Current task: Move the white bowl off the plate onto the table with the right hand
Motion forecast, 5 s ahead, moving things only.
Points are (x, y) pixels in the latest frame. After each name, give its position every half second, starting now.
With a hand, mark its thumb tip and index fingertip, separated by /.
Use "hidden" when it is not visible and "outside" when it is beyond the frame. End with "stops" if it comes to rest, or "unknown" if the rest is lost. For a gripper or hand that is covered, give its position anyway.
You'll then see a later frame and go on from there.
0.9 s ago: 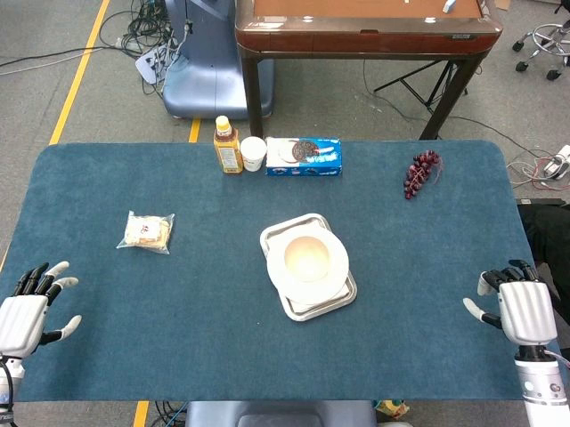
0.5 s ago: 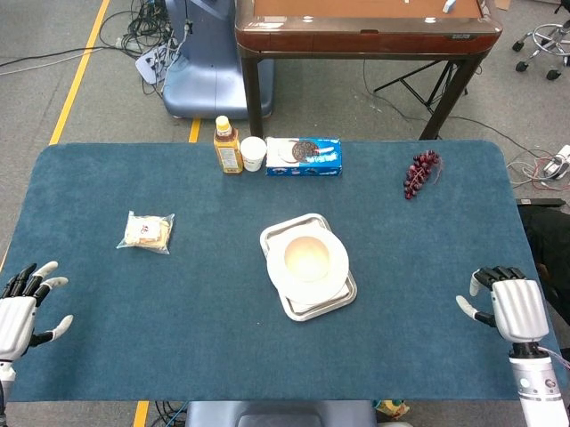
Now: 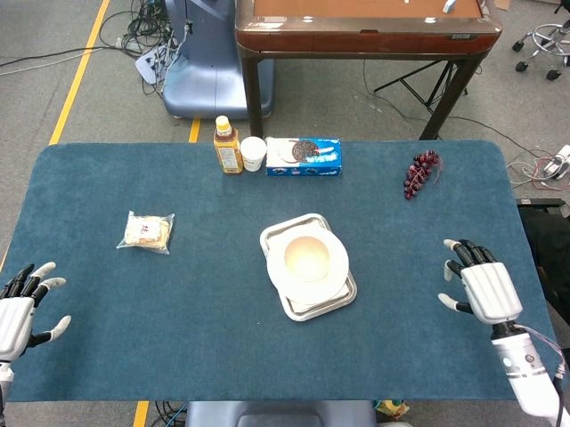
off-white bowl: (307, 259) (307, 259) (307, 259) (307, 259) (307, 259) (307, 259) (313, 256) (323, 251) (333, 245) (363, 243) (390, 254)
left robot hand: (69, 318)/(65, 281) (70, 318)/(66, 282) (69, 318)/(64, 282) (66, 318)/(61, 282) (63, 318)/(58, 282) (60, 318)/(55, 282) (59, 318)/(53, 282) (58, 318)/(52, 282) (59, 318)/(52, 281) (61, 318)/(55, 283) (64, 318)/(59, 286)
right robot hand: (440, 295)/(447, 279) (407, 272)/(403, 247) (369, 266)/(360, 244) (344, 276)/(331, 255) (327, 279)/(317, 264) (321, 280)/(313, 268) (317, 281)/(311, 270) (317, 279)/(313, 269) (326, 276)/(322, 264) (353, 273)/(351, 261) (377, 278)/(378, 266)

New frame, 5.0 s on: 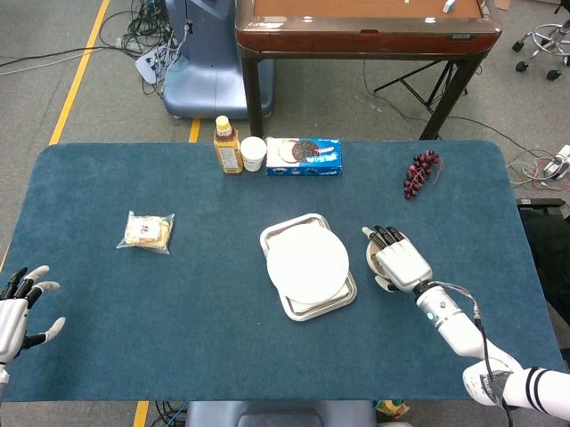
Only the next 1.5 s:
left robot hand: (64, 318)/(59, 286) (63, 318)/(57, 285) (65, 318)/(59, 285) (73, 321)/(70, 289)
right robot hand: (377, 278)/(378, 266) (381, 288)/(378, 265) (400, 279)/(398, 255) (447, 291)/(454, 268)

